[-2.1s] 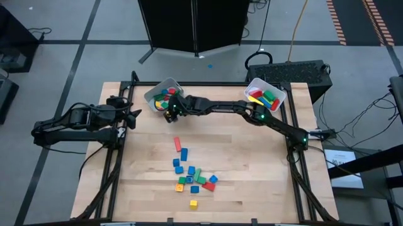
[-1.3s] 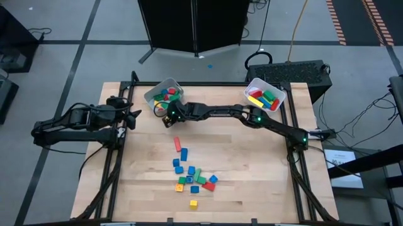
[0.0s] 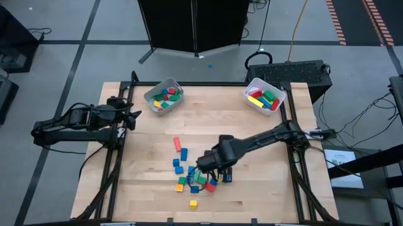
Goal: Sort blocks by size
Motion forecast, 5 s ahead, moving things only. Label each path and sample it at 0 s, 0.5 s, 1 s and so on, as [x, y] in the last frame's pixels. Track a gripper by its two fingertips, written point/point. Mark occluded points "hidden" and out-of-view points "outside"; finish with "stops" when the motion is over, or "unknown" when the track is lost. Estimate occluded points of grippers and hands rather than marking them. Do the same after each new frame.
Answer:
blue cube: [220, 176] hidden hidden hidden hidden hidden [188, 119] [179, 106] [167, 89] [165, 92] [165, 92]
robot's right gripper: [224, 166]/[225, 154] [230, 186]/[227, 172] [234, 184]/[227, 173] [231, 182]/[226, 173] [227, 187]/[221, 177] [224, 187]/[221, 181] [210, 156]/[210, 152] [170, 85]/[172, 83] [168, 92]/[171, 89] [169, 99]/[174, 92] [183, 156]/[178, 146]

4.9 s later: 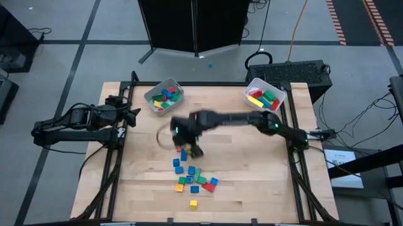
blue rectangular block: [184, 154] hidden hidden [175, 157] [175, 157] hidden hidden hidden hidden [160, 116] [169, 86]
robot's right gripper: [185, 151]/[181, 141] [181, 157]/[175, 147] [185, 155]/[179, 147] [187, 154]/[182, 147] [181, 159]/[178, 151] [173, 162]/[171, 154] [174, 161]/[175, 153] [177, 160]/[177, 153] [178, 156]/[178, 151] [163, 115]/[164, 111] [169, 86]/[171, 84]

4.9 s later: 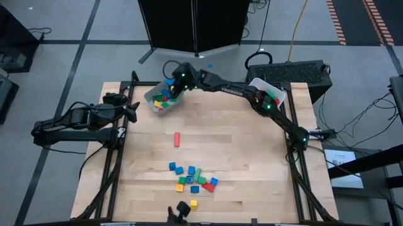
blue rectangular block: [169, 82] [169, 101] stops
long red block: [177, 139] [177, 139] [177, 139] [185, 141] [192, 142] [200, 143] [203, 145] hidden [203, 148] hidden hidden
robot's right gripper: [169, 86]/[172, 84] [165, 91]/[171, 86] [173, 137]/[171, 131] [171, 139]/[168, 132] [175, 139]/[173, 132] [192, 140]/[194, 133] [193, 143]/[193, 135] [202, 147]/[198, 140] [207, 147]/[202, 141] [207, 150]/[203, 145] [204, 141]/[203, 138]

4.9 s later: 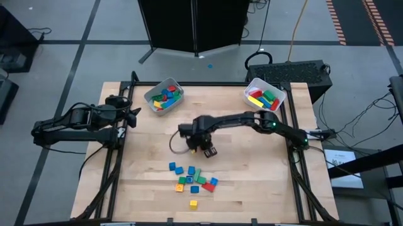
red rectangular block: [208, 186] [208, 186] [208, 186] [208, 186] [208, 186] hidden hidden hidden hidden hidden [179, 133]
blue cube: [214, 181] [214, 181] [214, 181] [214, 181] hidden hidden hidden hidden hidden hidden [227, 176]
robot's right gripper: [205, 146]/[204, 144] [232, 104]/[233, 101] [257, 98]/[260, 96] [235, 98]/[242, 92] [215, 168]/[219, 160] [204, 191]/[207, 182] [207, 189]/[210, 180] [213, 185]/[215, 176] [219, 184]/[221, 177] [218, 181]/[219, 178] [191, 146]/[192, 143]

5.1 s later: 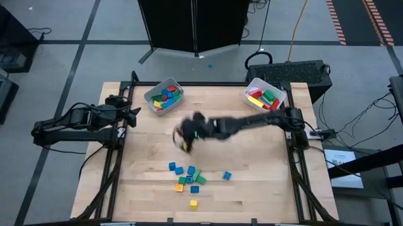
red rectangular block: [179, 133] [168, 107] [163, 98] stops
green rectangular block: [196, 175] [196, 175] [196, 175] [196, 175] hidden hidden hidden hidden hidden hidden [166, 102]
green cube: [201, 180] [201, 180] [201, 180] [201, 180] hidden [211, 189] [212, 192] [214, 194] stops
robot's right gripper: [180, 134]/[181, 132] [163, 98]/[165, 96] [160, 98]/[166, 91] [193, 155]/[189, 147] [195, 180]/[189, 173] [199, 176]/[194, 170] [200, 166]/[199, 164] [162, 107]/[162, 105] [159, 92]/[164, 85] [170, 130]/[171, 121] [181, 162]/[182, 153]

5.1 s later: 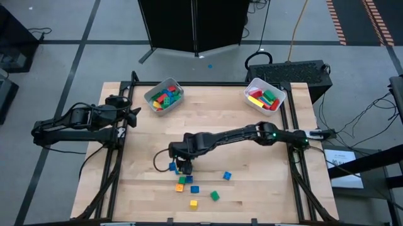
green rectangular block: [166, 102] [166, 102] [166, 102] [166, 102] [166, 102] [164, 104] [157, 105] stops
robot's right gripper: [181, 163]/[183, 154] [186, 169]/[189, 159] [191, 168]/[193, 161] [185, 157]/[186, 152] [166, 95]/[169, 92] [166, 95]/[171, 90] [168, 134]/[167, 126] [173, 170]/[169, 161] [176, 174]/[174, 165] [180, 174]/[178, 166] [186, 161]/[185, 153]

